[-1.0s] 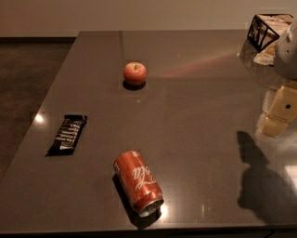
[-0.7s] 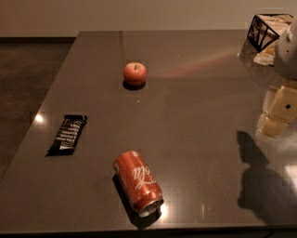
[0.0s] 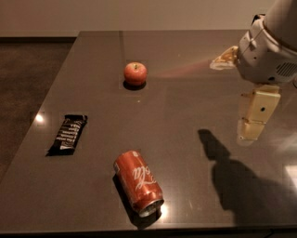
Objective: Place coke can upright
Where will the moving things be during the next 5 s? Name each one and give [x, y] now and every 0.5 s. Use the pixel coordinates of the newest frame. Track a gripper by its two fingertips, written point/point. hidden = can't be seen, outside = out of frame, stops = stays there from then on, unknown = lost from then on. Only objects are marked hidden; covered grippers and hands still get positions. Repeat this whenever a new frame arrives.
red coke can: [138, 183] [138, 183] [138, 183] [138, 183] [138, 183] [138, 183] [138, 183] [138, 183] [138, 183] [144, 184] [144, 172]
robot gripper: [211, 66]/[242, 143] [179, 82]/[234, 160] [152, 102]/[229, 178] [128, 124]/[215, 186] [110, 145]/[203, 191] [101, 163]/[199, 187] [96, 175]/[194, 183] [97, 184]/[189, 181] [106, 191]/[184, 181] [121, 193]/[171, 186] [124, 178]/[163, 178]

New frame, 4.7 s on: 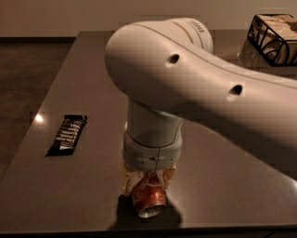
red coke can: [146, 185] [143, 166] [141, 148] [136, 132] [136, 122] [137, 117] [137, 115] [138, 113] [140, 115] [141, 119] [140, 122]
robot gripper: [125, 194]/[166, 187] [123, 169]/[161, 174] [121, 145]/[155, 160] [120, 121]/[145, 146] [124, 109]/[140, 136] [128, 102]/[135, 130] [132, 100]/[133, 127] [134, 98]/[134, 125] [137, 100]/[135, 127] [138, 103]/[136, 130] [138, 106]/[134, 132]

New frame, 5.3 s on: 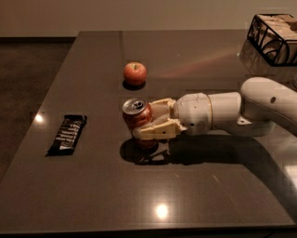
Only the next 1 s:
red coke can: [140, 123] [145, 122] [150, 122]
robot gripper: [137, 108]/[133, 134] [142, 101]/[139, 144] [148, 95]/[144, 154]

